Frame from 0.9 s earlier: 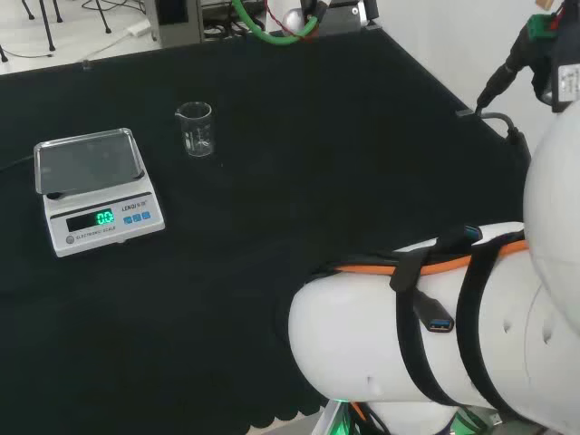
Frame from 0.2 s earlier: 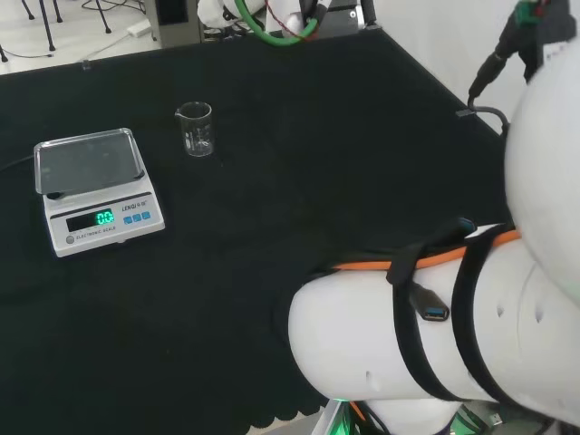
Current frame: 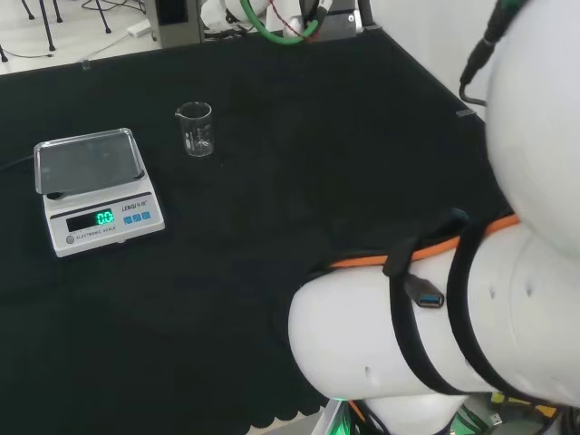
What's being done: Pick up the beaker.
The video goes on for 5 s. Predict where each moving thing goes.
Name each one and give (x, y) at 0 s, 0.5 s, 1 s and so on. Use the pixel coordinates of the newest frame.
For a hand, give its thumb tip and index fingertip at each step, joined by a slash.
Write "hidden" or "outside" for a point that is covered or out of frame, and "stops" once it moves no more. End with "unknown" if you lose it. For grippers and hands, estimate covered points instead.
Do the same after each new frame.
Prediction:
clear glass beaker: (197, 130) (197, 130) (197, 130) (197, 130) (197, 130) (197, 130) (197, 130) (197, 130) (200, 133) (205, 142) (204, 134)
robot hand: (210, 20)/(256, 13) (181, 39)/(232, 27) (162, 54)/(215, 39) (158, 66)/(208, 46) (163, 93)/(210, 72) (160, 114)/(208, 92) (157, 123)/(206, 99) (165, 133)/(206, 108) (189, 148)/(205, 116) (195, 161)/(208, 127) (192, 154)/(208, 119)

